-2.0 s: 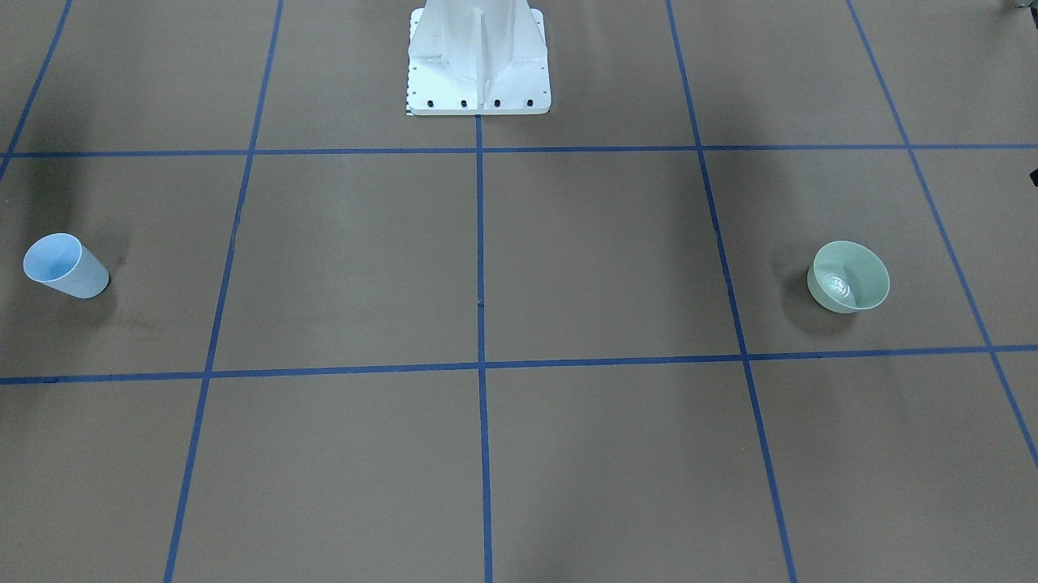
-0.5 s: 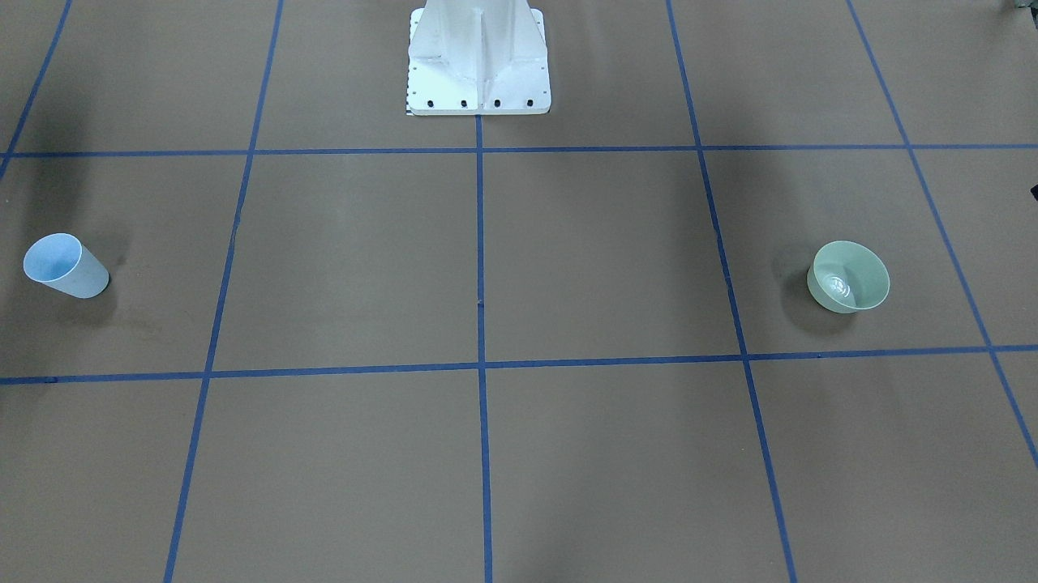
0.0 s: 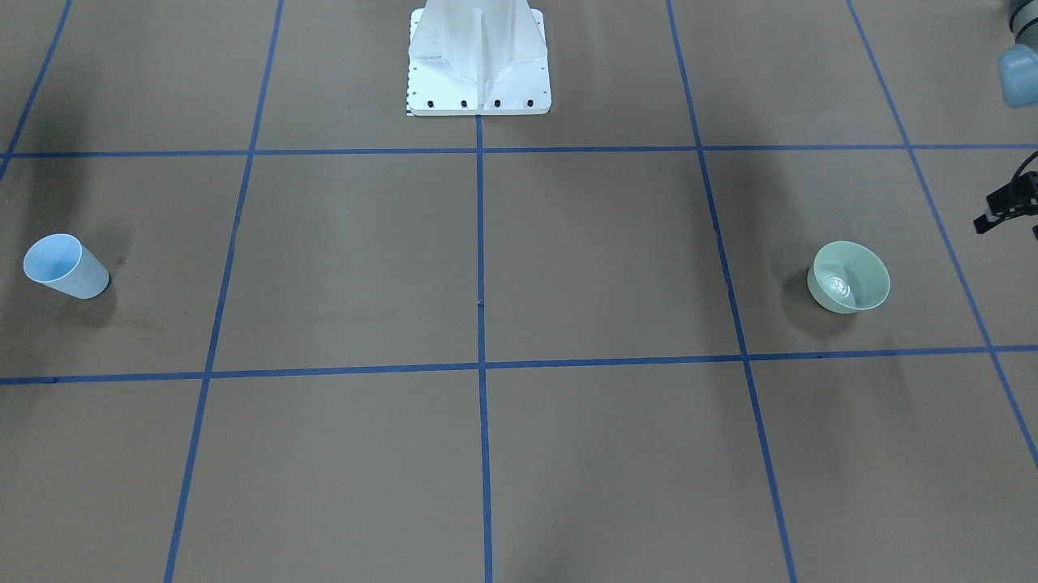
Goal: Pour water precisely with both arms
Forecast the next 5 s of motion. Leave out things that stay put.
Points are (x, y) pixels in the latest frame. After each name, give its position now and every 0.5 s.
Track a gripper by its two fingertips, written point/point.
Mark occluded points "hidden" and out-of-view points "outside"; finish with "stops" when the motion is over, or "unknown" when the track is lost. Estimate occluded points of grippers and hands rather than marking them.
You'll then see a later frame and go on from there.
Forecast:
pale green bowl: (848, 277) (848, 277) (846, 278) (828, 286) (809, 294) (687, 278) (560, 261) (520, 256) (485, 253) stops
robot's left gripper: (1032, 237)/(978, 229) (945, 269)/(894, 261) (908, 277)/(858, 270) (888, 288)/(856, 282) (839, 302)/(838, 302) (730, 295)/(729, 295) (591, 268)/(590, 267) (525, 258)/(524, 258) (519, 256)/(518, 256) (517, 254)/(515, 254) (523, 252)/(501, 249)

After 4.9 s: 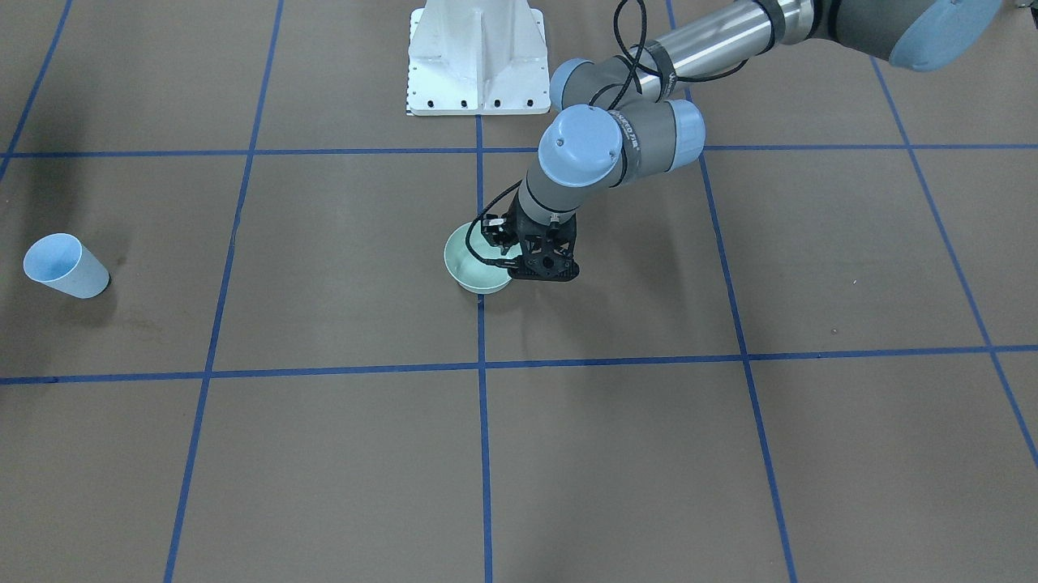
robot's left gripper: (523, 252)/(503, 251) (545, 256)/(496, 251) (590, 257)/(534, 252) (595, 258)/(540, 254) stops
robot's right gripper: outside outside (41, 261)/outside (66, 230)/(5, 264) (42, 223)/outside (64, 216)/(10, 253) (75, 221)/(21, 257) (80, 232)/(25, 266) (94, 242)/(39, 276) (96, 251)/(41, 285) (101, 257)/(45, 291)

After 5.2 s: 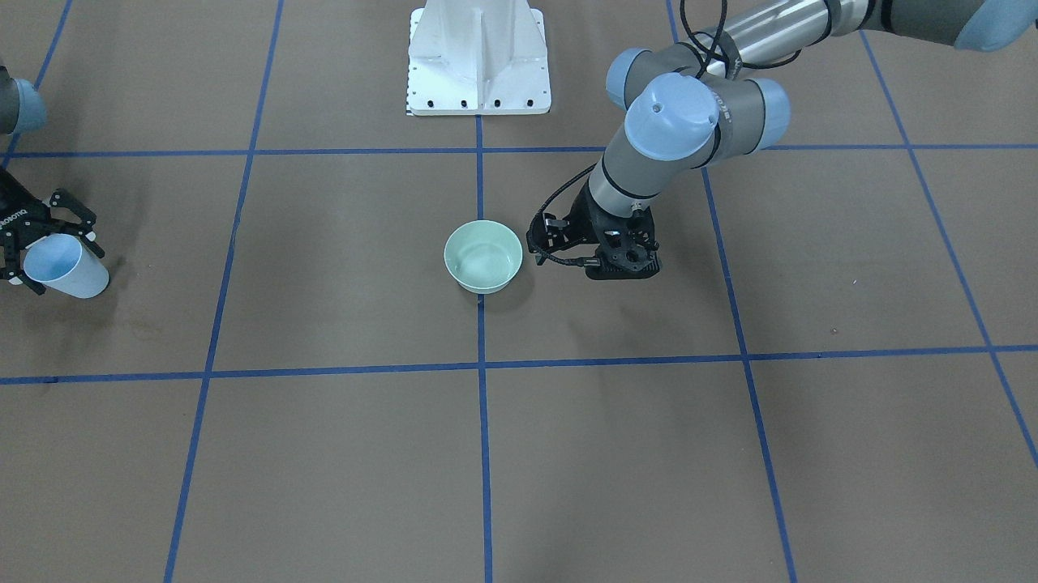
light blue cup: (67, 266) (67, 266) (67, 266) (72, 269) (101, 286) (167, 330) (255, 308) (348, 274) (413, 249) (428, 240) (425, 241)
robot's left gripper: (595, 259)/(540, 259) (595, 259)/(539, 259) (594, 259)/(539, 259) (595, 259)/(539, 259) (594, 257)/(539, 257) (641, 269)/(584, 269) (731, 277)/(674, 272) (748, 281)/(692, 276) stops
robot's right gripper: (101, 258)/(46, 292) (101, 258)/(48, 290) (97, 256)/(45, 287) (97, 260)/(52, 287) (125, 276)/(84, 303) (193, 325)/(148, 352) (305, 303)/(260, 326) (399, 266)/(360, 284) (433, 244)/(397, 261) (449, 236)/(414, 252) (441, 239)/(409, 251)

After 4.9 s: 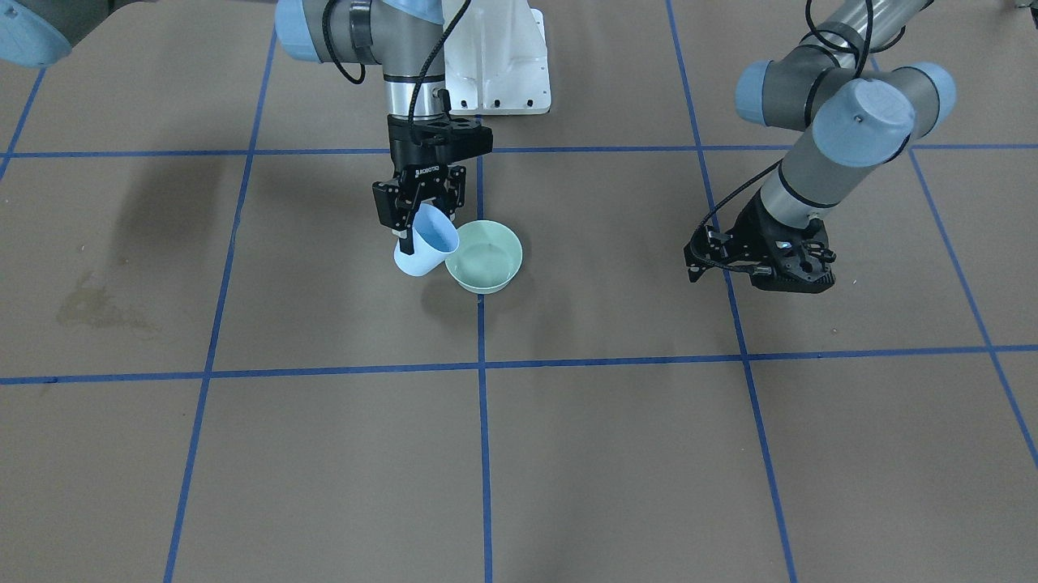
light blue cup: (425, 241) (424, 240) (424, 239) (425, 240) (429, 243) (431, 242) (433, 239) (431, 234) (435, 234) (438, 235) (448, 231)
robot's right gripper: (443, 239)/(411, 252) (435, 238)/(408, 249) (434, 235)/(413, 246) (441, 233)/(426, 245) (437, 237)/(429, 249) (439, 239)/(436, 251) (439, 238)/(440, 249) (435, 231)/(439, 242) (435, 230)/(441, 241) (441, 232)/(449, 243) (449, 230)/(457, 240)

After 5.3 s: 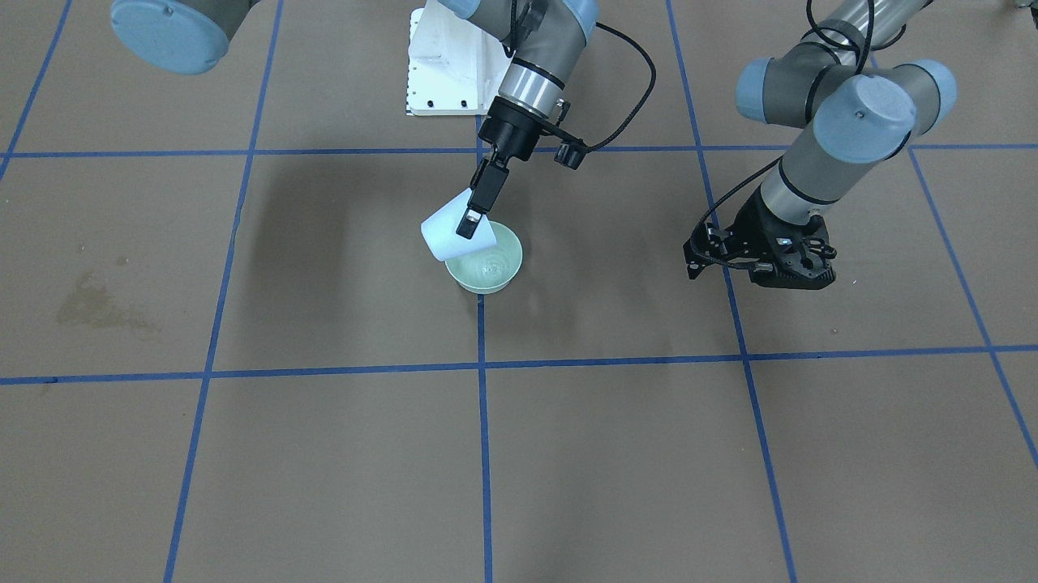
light blue cup: (457, 227) (389, 245) (320, 264) (237, 275) (118, 266) (90, 275) (69, 285) (52, 294) (51, 300) (50, 305) (50, 311)
robot's left gripper: (749, 278)/(692, 274) (747, 276)/(691, 272) (747, 275)/(691, 271) (747, 275)/(690, 271) (746, 274)/(690, 271) (745, 272)/(689, 271) (743, 270)/(688, 271) (755, 255)/(700, 255) (765, 256)/(711, 254) stops
robot's right gripper: (461, 227)/(463, 235) (432, 228)/(418, 238) (394, 260)/(356, 276) (259, 280)/(209, 294) (151, 269)/(99, 282) (109, 276)/(59, 287) (93, 285)/(44, 294) (82, 298)/(32, 306) (77, 307)/(27, 315) stops

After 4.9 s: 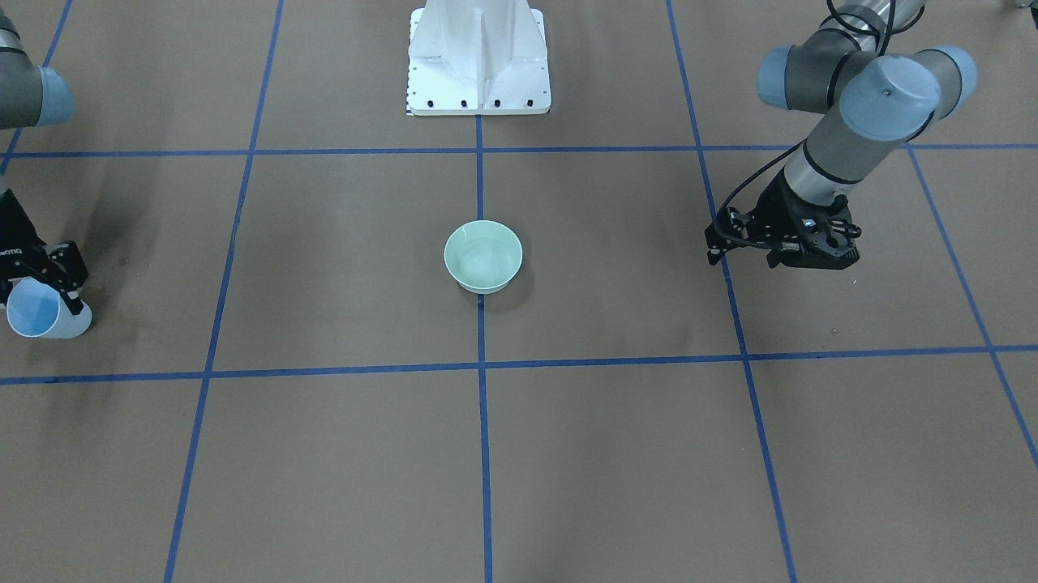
pale green bowl: (483, 258) (483, 258) (483, 258) (483, 258) (483, 258) (483, 258) (483, 258) (483, 258) (487, 258) (515, 260) (543, 263)
robot's left gripper: (767, 265)/(712, 261) (764, 265)/(710, 261) (763, 264)/(709, 260) (764, 263)/(709, 258) (763, 261)/(708, 256) (736, 262)/(682, 258) (607, 253)/(554, 253) (562, 253)/(514, 255) (533, 257)/(493, 258) (522, 260)/(506, 260) (528, 264)/(527, 264)
robot's right gripper: (77, 312)/(28, 320) (82, 320)/(35, 331) (81, 321)/(29, 332) (88, 310)/(24, 326) (58, 304)/outside (8, 320)/outside outside outside outside stops

